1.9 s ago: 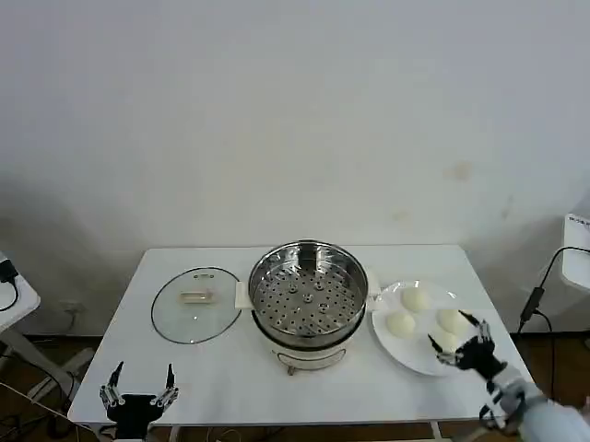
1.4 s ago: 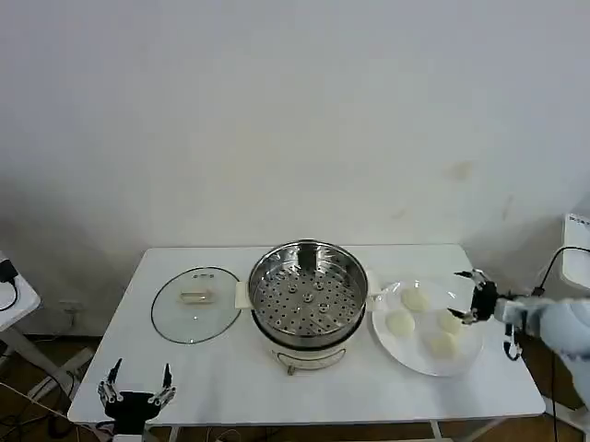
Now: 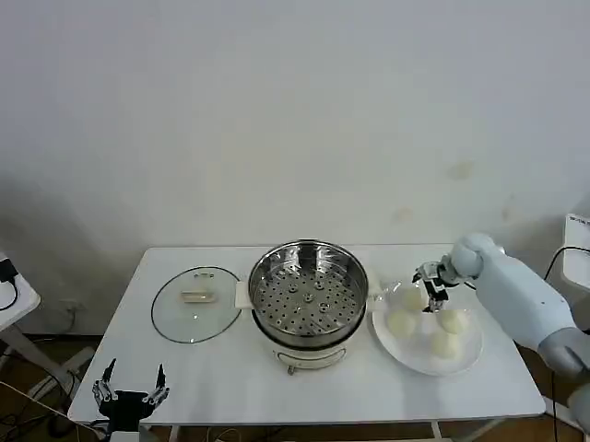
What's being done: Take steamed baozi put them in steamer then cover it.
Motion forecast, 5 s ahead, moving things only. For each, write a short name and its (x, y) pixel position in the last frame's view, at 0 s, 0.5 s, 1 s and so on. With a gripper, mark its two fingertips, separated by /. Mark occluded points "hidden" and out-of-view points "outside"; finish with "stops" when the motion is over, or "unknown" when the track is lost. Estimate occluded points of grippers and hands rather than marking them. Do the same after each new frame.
white baozi: (415, 298) (414, 298) (415, 294) (416, 260) (369, 222) (318, 241) (305, 263) (301, 268) stops
robot's left gripper: (124, 353)/(164, 358) (125, 353)/(165, 358) (127, 352)/(167, 357) (131, 347)/(170, 352) (124, 344)/(164, 350) (118, 344)/(158, 349) (119, 347)/(159, 351) (120, 347)/(160, 352) (121, 347)/(161, 351) (123, 347)/(163, 352) (130, 341)/(170, 347)
robot's right gripper: (420, 313)/(411, 289) (417, 311)/(410, 291) (422, 300)/(415, 279) (409, 257)/(401, 234) (356, 235)/(343, 213) (322, 265)/(302, 248) (313, 277)/(291, 265) (314, 274)/(291, 266) (312, 275)/(290, 268) (317, 271)/(290, 260) (368, 248)/(343, 228)

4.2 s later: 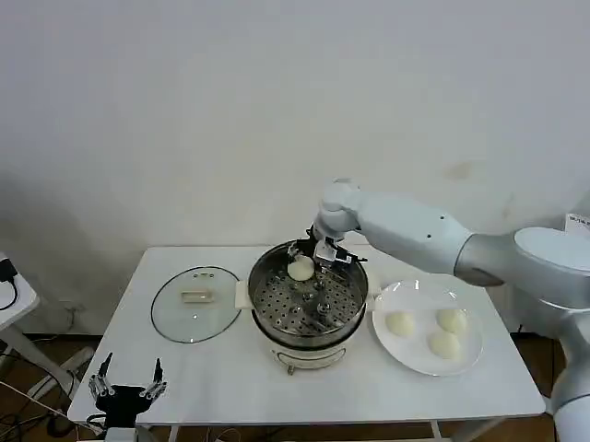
white baozi: (400, 323) (400, 323) (400, 323) (400, 323) (400, 323) (400, 323) (400, 323) (401, 320) (413, 292) (388, 257) (343, 263)
robot's left gripper: (121, 347)/(161, 352) (126, 344)/(166, 350) (132, 338)/(173, 346) (133, 337)/(173, 345) (131, 341)/(171, 348) (130, 342)/(169, 350) (129, 344)/(168, 351) (128, 343)/(168, 351) (134, 338)/(173, 345) (133, 333)/(172, 341) (123, 330)/(164, 337)
robot's right gripper: (317, 275)/(290, 267) (327, 260)/(300, 245) (400, 260)/(378, 235) (428, 312)/(412, 283) (424, 331)/(412, 303) (408, 337)/(398, 310) (402, 339)/(393, 315) (402, 333)/(394, 312) (416, 298)/(410, 275) (376, 266)/(369, 241) (306, 275)/(299, 249)

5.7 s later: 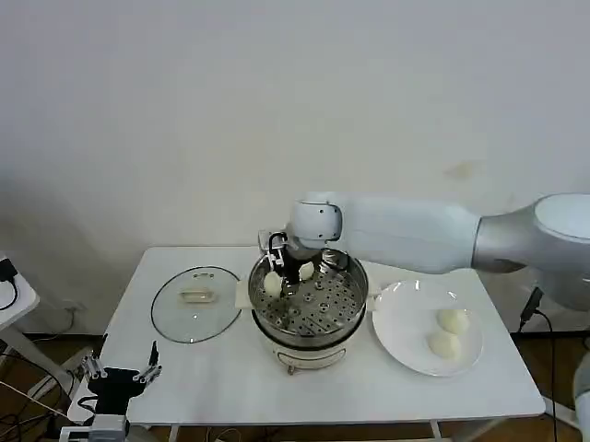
white baozi: (277, 284) (274, 294) stops
white baozi: (444, 344) (444, 344) (444, 344) (444, 344) (444, 344) (444, 344) (444, 344) (444, 344) (444, 343) (445, 338) (432, 283)
robot's left gripper: (116, 329)/(157, 335) (117, 331)/(158, 337) (119, 329)/(160, 335) (127, 328)/(168, 336) (131, 331)/(171, 339) (130, 336)/(170, 345) (130, 340)/(169, 349) (129, 341)/(168, 349) (129, 341)/(168, 349) (130, 340)/(169, 348) (129, 335)/(169, 344)
robot's right gripper: (276, 301)/(270, 277) (275, 311)/(267, 282) (282, 299)/(275, 270) (353, 282)/(342, 251) (436, 307)/(422, 277) (461, 347)/(446, 317) (461, 359)/(447, 330) (452, 362)/(440, 334) (448, 359)/(438, 336) (449, 350)/(440, 329) (437, 289)/(429, 267)

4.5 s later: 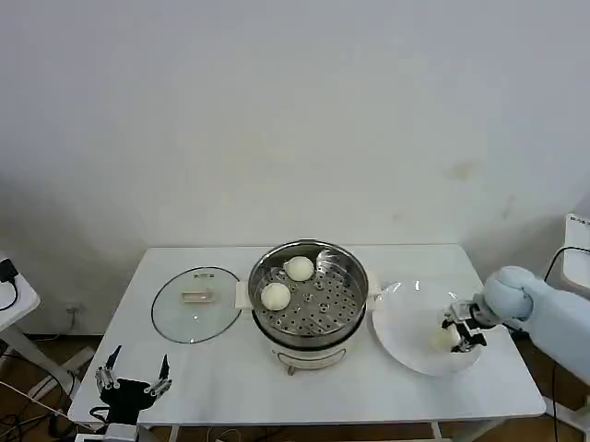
white baozi: (445, 338) (432, 283) (383, 251) (329, 270) (312, 295) (312, 308) (312, 319) stops
robot's left gripper: (130, 340)/(169, 348) (129, 335)/(169, 344) (121, 337)/(162, 345) (110, 342)/(152, 348) (106, 342)/(148, 349) (104, 343)/(146, 349) (106, 342)/(148, 348) (113, 337)/(154, 344) (122, 335)/(162, 343) (117, 337)/(157, 345) (117, 339)/(156, 346)
robot's right gripper: (449, 350)/(440, 329) (437, 289)/(429, 267) (373, 256)/(362, 234) (323, 292)/(305, 273) (321, 319)/(300, 304) (320, 330)/(298, 315) (326, 324)/(298, 306) (352, 274)/(332, 248) (427, 281)/(414, 252) (458, 316)/(448, 288) (462, 330)/(455, 303)

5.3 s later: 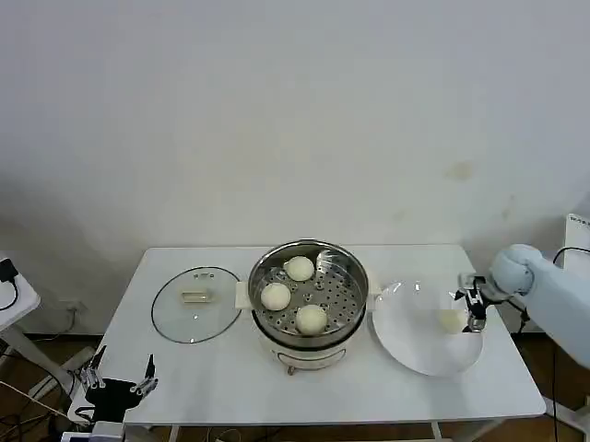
white baozi: (453, 320) (453, 319) (453, 315) (446, 293) (399, 253) (339, 260) (331, 283) (333, 286) stops
robot's right gripper: (457, 333)/(451, 306) (450, 335)/(445, 309) (450, 332)/(447, 311) (446, 304)/(442, 281) (386, 264)/(381, 239) (330, 283)/(325, 256) (329, 304)/(325, 279) (331, 302)/(327, 278) (332, 304)/(327, 276) (332, 293)/(328, 265) (339, 289)/(337, 258)

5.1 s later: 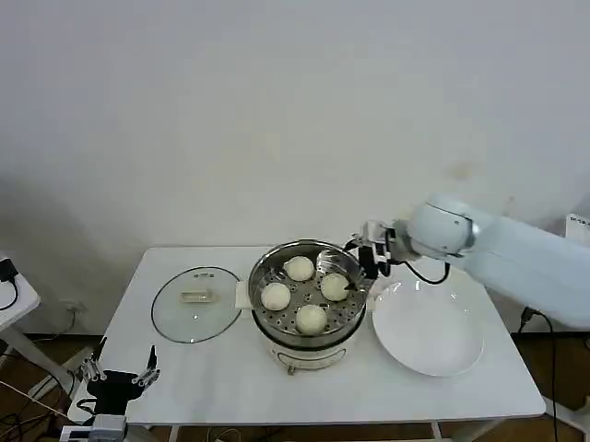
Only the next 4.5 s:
robot's left gripper: (115, 332)/(156, 339) (118, 334)/(158, 341) (121, 325)/(158, 336) (156, 307)/(176, 326) (184, 291)/(193, 311) (196, 280)/(202, 300) (199, 275)/(204, 295) (197, 269)/(201, 289) (198, 277)/(198, 277) (202, 281)/(202, 281)
robot's right gripper: (341, 284)/(341, 252) (336, 245)/(353, 215) (389, 238)/(420, 221) (448, 286)/(483, 280) (471, 314)/(509, 311) (480, 324)/(519, 322) (481, 326)/(521, 324) stops

